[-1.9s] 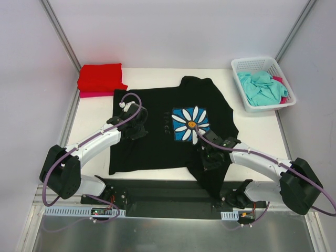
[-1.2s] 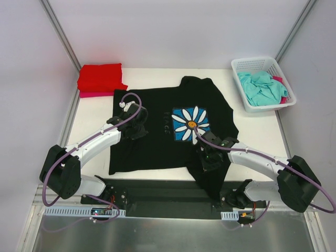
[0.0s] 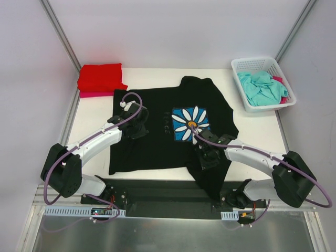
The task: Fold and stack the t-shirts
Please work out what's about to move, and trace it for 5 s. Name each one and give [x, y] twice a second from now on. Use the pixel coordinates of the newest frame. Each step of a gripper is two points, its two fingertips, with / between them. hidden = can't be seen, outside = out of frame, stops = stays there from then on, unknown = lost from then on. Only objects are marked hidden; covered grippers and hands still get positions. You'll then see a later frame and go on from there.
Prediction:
robot's right gripper: [201, 170]/[203, 169] [201, 170]/[203, 169] [200, 170]/[203, 169] [201, 170]/[203, 170] [202, 170]/[202, 170] [202, 173]/[202, 173] [202, 175]/[203, 174] [202, 175]/[203, 174] [203, 176]/[203, 176] [199, 179]/[199, 179] [187, 192]/[190, 190]

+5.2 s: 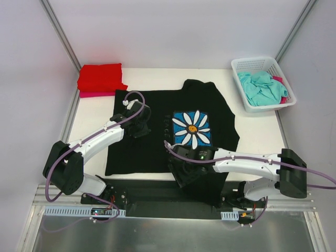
black t-shirt with daisy print: [176, 135] [176, 135] [176, 135] [175, 139] [174, 143] [173, 147] stops
robot's left gripper: [146, 132]/[146, 132] [146, 127]/[146, 126] [142, 113]/[142, 113] [145, 118]/[145, 118] [141, 130]/[142, 130] [137, 144]/[140, 143] [144, 116]/[153, 114] stops
robot's right gripper: [178, 185]/[186, 181] [213, 133]/[213, 133] [205, 109]/[205, 109] [203, 124]/[203, 124] [205, 139]/[205, 139] [208, 149]/[210, 150] [207, 92]/[216, 94] [211, 92]/[218, 95] [211, 95]/[214, 96] [212, 97]/[213, 97] [206, 106]/[207, 106]

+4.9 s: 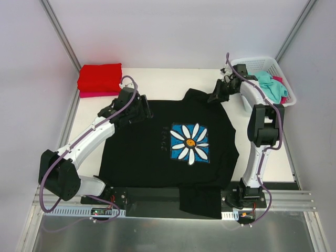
robot's left gripper: [142, 116]/[152, 114] [142, 116]/[152, 114] [144, 119]/[153, 117] [166, 115]/[174, 113] [169, 117]/[176, 116] stops
robot's right gripper: [208, 102]/[209, 102] [205, 105]/[210, 106] [216, 93]/[221, 94] [214, 94]/[218, 95] [216, 92]/[220, 94] [215, 93]/[219, 96] [215, 97]/[215, 97] [205, 114]/[205, 114] [204, 118]/[208, 118] [218, 99]/[222, 99] [218, 107]/[221, 108]

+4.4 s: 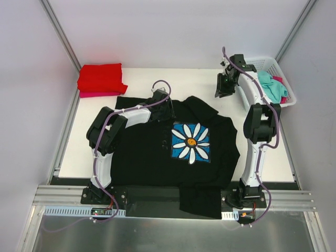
robot's left gripper: [169, 118]/[176, 117] [168, 118]/[175, 117] [168, 118]/[175, 117] [167, 119]/[174, 117] [167, 119]/[174, 118] [167, 120]/[174, 118] [167, 121]/[174, 119] [165, 123]/[172, 121] [154, 115]/[161, 113] [154, 121]/[162, 119] [155, 120]/[162, 119]
robot's right gripper: [216, 97]/[220, 97] [219, 107]/[221, 108] [214, 109]/[217, 110] [214, 114]/[214, 114] [212, 97]/[212, 97] [221, 93]/[221, 93] [217, 81]/[223, 81] [211, 72]/[224, 72] [208, 108]/[208, 108] [220, 122]/[220, 122] [207, 101]/[207, 101]

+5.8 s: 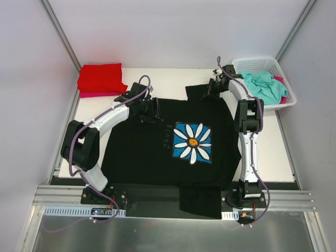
black t-shirt with daisy print: [175, 146] [175, 145] [175, 145] [175, 145] [175, 145] [177, 139] [179, 131] stops
robot's left gripper: [156, 121]/[163, 119] [156, 121]/[163, 119] [150, 118]/[158, 116] [148, 115]/[155, 113] [141, 117]/[148, 115] [146, 112]/[153, 109] [152, 105]/[158, 101] [151, 101]/[158, 98] [140, 100]/[148, 97] [131, 121]/[140, 118] [126, 141]/[136, 138]
robot's right gripper: [201, 99]/[201, 99] [196, 93]/[196, 93] [208, 101]/[208, 101] [222, 127]/[222, 127] [221, 120]/[221, 120] [222, 114]/[222, 114] [221, 104]/[221, 104] [218, 99]/[218, 99] [223, 94]/[223, 94] [217, 121]/[217, 121] [217, 127]/[217, 127]

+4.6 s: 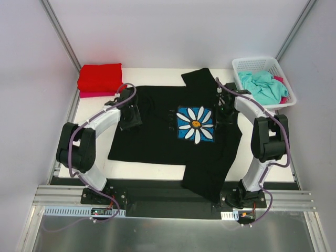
robot's left gripper: [130, 128]/[140, 125] [124, 145]/[134, 141] [119, 155]/[128, 150] [118, 161]/[127, 155] [116, 163]/[125, 157] [131, 128]/[141, 125] [136, 111]/[144, 108] [135, 115]/[137, 115] [134, 115]/[141, 112] [125, 110]/[142, 105] [133, 117]/[150, 115]
robot's right gripper: [216, 128]/[216, 128] [217, 126]/[217, 126] [215, 125]/[215, 125] [213, 126]/[213, 126] [214, 131]/[214, 131] [214, 127]/[214, 127] [217, 106]/[217, 106] [217, 112]/[217, 112] [214, 111]/[220, 112] [208, 105]/[224, 106] [207, 117]/[223, 116]

